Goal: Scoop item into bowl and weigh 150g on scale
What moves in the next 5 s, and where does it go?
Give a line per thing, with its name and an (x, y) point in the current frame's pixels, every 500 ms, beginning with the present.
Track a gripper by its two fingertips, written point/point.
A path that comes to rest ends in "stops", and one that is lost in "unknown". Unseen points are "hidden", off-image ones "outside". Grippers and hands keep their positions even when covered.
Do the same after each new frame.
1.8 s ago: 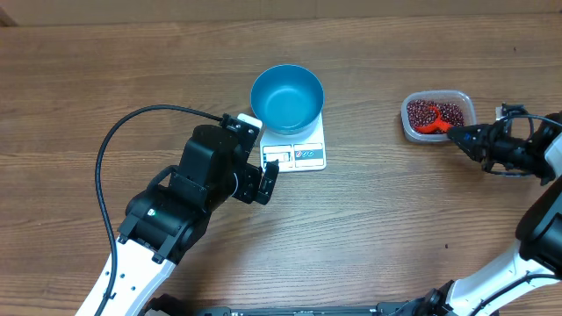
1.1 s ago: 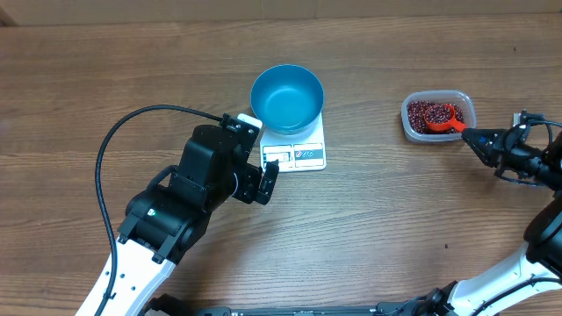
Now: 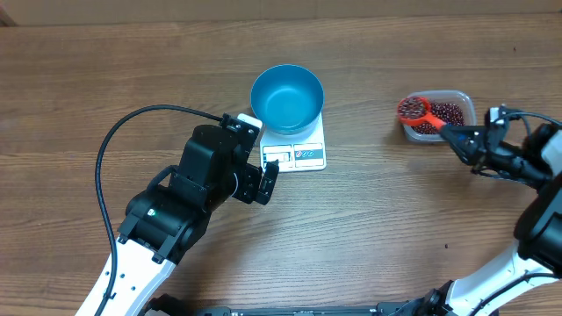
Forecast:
red measuring scoop: (420, 114) (371, 115) (349, 118) (341, 113) (336, 107) (332, 101) (315, 99) (304, 97) (304, 92) stops
robot's right gripper: (442, 131)/(442, 131) (398, 129)/(398, 129) (374, 132)/(374, 132) (361, 130)/(361, 130) (361, 121)/(361, 121) (361, 114)/(361, 114) (355, 105)/(355, 105) (336, 106)/(336, 106) (333, 100)/(333, 100) stops

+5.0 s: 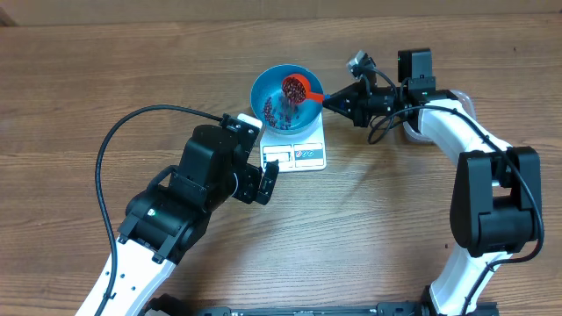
red measuring scoop: (301, 90) (300, 96) (300, 90) (303, 82) (317, 79) (352, 80) (386, 105) (399, 121) (402, 121) stops
robot's right gripper: (331, 102)/(331, 102) (332, 107)/(332, 107) (331, 101)/(331, 101) (336, 88)/(336, 88) (347, 96)/(347, 96) (372, 92)/(372, 92) (406, 131)/(406, 131) (411, 134)/(411, 134) stops

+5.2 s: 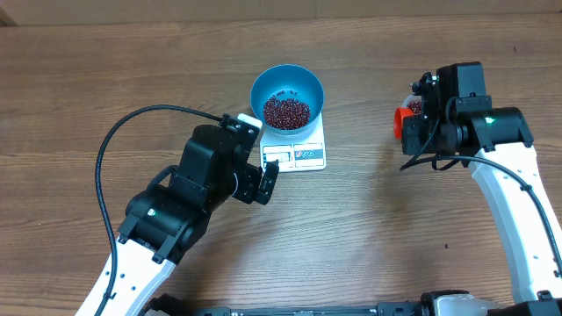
red measuring scoop: (405, 123) (410, 120) (436, 113) (459, 111) (451, 112) (452, 111) (452, 115) (445, 117) (440, 118) stops
robot's right gripper: (412, 137)/(412, 137) (412, 137)/(412, 137) (439, 128)/(439, 128) (461, 128)/(461, 128) (460, 117)/(460, 117) (460, 125)/(460, 125) (458, 128)/(458, 128) (447, 128)/(447, 128) (442, 128)/(442, 128) (439, 128)/(439, 128) (445, 128)/(445, 128)

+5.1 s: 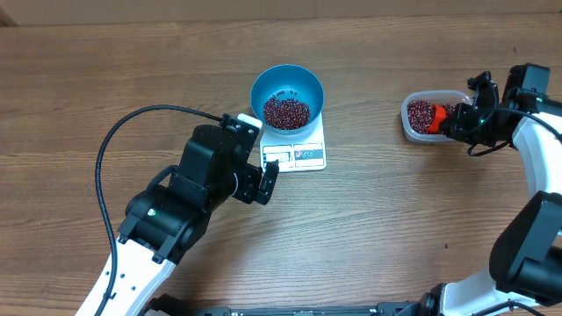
robot's right gripper: (445, 128)/(445, 128) (441, 128)/(441, 128) (438, 128)/(438, 128) (439, 128)/(439, 128) (443, 127)/(443, 127) (447, 128)/(447, 128) (452, 129)/(452, 129) (449, 126)/(449, 126) (461, 130)/(461, 130) (464, 128)/(464, 128) (462, 124)/(462, 124)

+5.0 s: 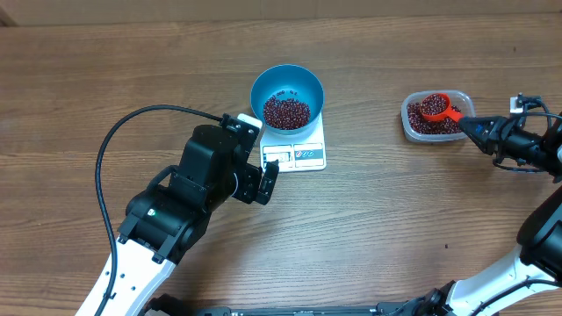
red measuring scoop: (440, 109) (442, 95) (420, 88) (379, 91) (334, 94) (317, 91) (304, 91) (305, 90) (304, 85) (304, 81) (304, 71)
robot's right gripper: (462, 124)/(462, 124) (463, 114)/(463, 114) (450, 109)/(450, 109) (389, 109)/(389, 109) (364, 107)/(364, 107) (344, 100)/(344, 100) (332, 101)/(332, 101) (333, 100)/(333, 100) (333, 101)/(333, 101) (335, 96)/(335, 96) (336, 81)/(336, 81)

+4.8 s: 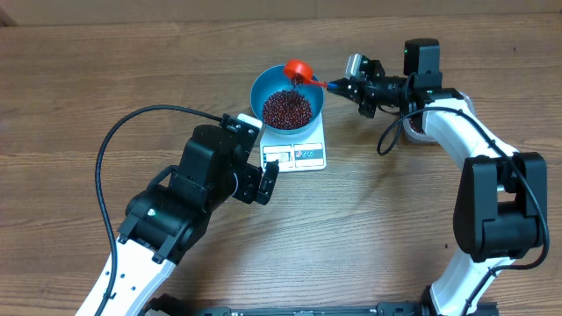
red measuring scoop: (304, 74) (305, 71) (315, 78) (360, 66) (432, 74) (458, 85) hidden hidden hidden hidden (435, 115)
robot's right gripper: (336, 86)/(336, 86) (336, 85)/(336, 85) (341, 89)/(341, 89) (384, 92)/(384, 92) (439, 99)/(439, 99) (462, 118)/(462, 118) (446, 127)/(446, 127) (433, 127)/(433, 127) (434, 128)/(434, 128) (445, 130)/(445, 130) (448, 125)/(448, 125)

